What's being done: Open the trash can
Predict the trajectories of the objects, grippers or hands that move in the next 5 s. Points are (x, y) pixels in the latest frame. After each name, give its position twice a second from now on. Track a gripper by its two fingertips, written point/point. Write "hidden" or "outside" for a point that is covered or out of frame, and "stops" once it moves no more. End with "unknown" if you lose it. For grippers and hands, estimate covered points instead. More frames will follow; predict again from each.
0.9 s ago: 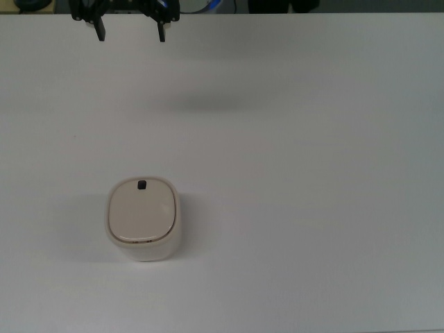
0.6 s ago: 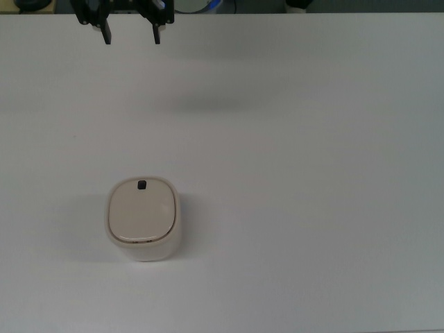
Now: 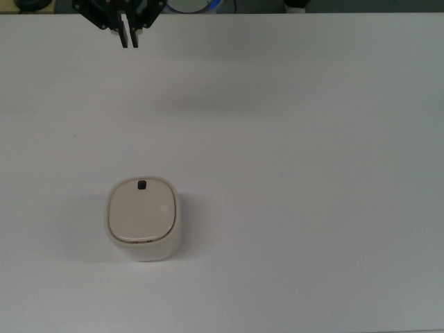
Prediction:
white trash can lid: (142, 210) (142, 210) (142, 210) (142, 210) (142, 211) (141, 211) (139, 213) (137, 225) stops
gripper: (126, 45)/(136, 45) (132, 86)/(133, 86) (134, 155)/(135, 155) (136, 187)/(136, 187) (139, 191)/(139, 191) (140, 192)/(140, 192) (131, 173)/(131, 173) (136, 65)/(137, 65) (146, 30)/(146, 30) (137, 37)/(161, 37) (117, 35)/(170, 35)

